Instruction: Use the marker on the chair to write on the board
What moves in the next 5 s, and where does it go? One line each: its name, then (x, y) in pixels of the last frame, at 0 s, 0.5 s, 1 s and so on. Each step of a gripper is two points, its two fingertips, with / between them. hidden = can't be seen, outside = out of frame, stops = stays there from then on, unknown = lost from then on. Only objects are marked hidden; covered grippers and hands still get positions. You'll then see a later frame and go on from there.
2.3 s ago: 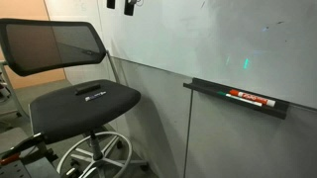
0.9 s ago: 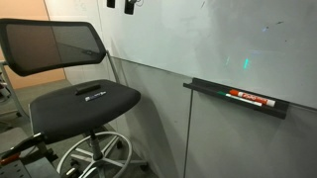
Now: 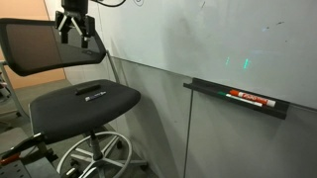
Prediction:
gripper: (85, 48)/(66, 44) (82, 62)/(66, 59) (91, 75)/(77, 74) (89, 84)/(75, 83) (83, 91)/(69, 89) (88, 91)/(74, 91) (97, 95)/(83, 95) (100, 94)/(87, 94) (100, 97)/(87, 96) (95, 101)/(89, 100) (94, 101)/(91, 100)

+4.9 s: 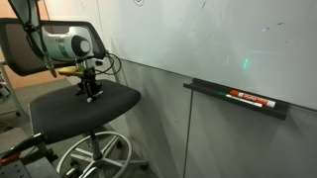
black and white marker: (95, 96) (100, 87) (105, 79) (118, 61) (126, 46) (137, 35) (144, 26) (147, 24) (149, 28) (150, 25) (150, 22)
gripper: (94, 100)/(91, 100) (97, 99)/(94, 98) (105, 82)/(102, 82) (118, 65)/(115, 65) (126, 50)/(122, 50) (137, 39)/(134, 40) (144, 29)/(141, 30) (148, 28)/(144, 29) (150, 32)/(147, 33) (150, 32)/(147, 32) (151, 27)/(147, 28)

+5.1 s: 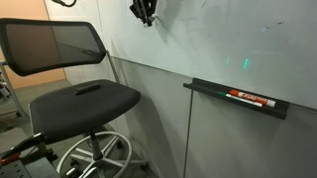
black and white marker: (150, 22) (141, 20) (140, 24) (145, 33) (155, 30) (157, 29) (159, 28) (159, 30) (160, 26) (146, 28) (131, 31)
gripper: (151, 27)/(147, 27) (142, 24)/(138, 25) (141, 29)/(137, 30) (146, 39)/(142, 39) (157, 34)/(153, 35) (161, 31)/(157, 32) (161, 33)/(157, 34) (160, 35)/(156, 36) (162, 30)/(158, 31) (147, 34)/(143, 34) (133, 35)/(128, 35)

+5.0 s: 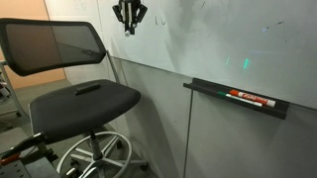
black and white marker: (131, 31) (124, 43) (130, 49) (140, 47) (145, 48) (147, 51) (157, 48) (167, 45) (163, 43) (131, 42) (95, 48)
gripper: (133, 35)/(128, 35) (126, 49)/(121, 48) (132, 54)/(128, 54) (143, 50)/(139, 50) (148, 52)/(144, 52) (149, 55)/(145, 55) (160, 56)/(156, 57) (174, 48)/(170, 51) (170, 44)/(167, 47) (134, 42)/(130, 43) (94, 51)/(89, 51)

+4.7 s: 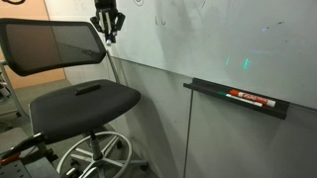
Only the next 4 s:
black and white marker: (112, 40) (80, 55) (78, 72) (78, 89) (73, 96) (69, 98) stops
gripper: (114, 43)/(110, 44) (81, 58)/(77, 58) (78, 76)/(74, 76) (79, 92)/(75, 91) (74, 100)/(69, 100) (70, 101)/(66, 100) (72, 96)/(60, 95) (80, 93)/(61, 93) (80, 93)/(61, 93)

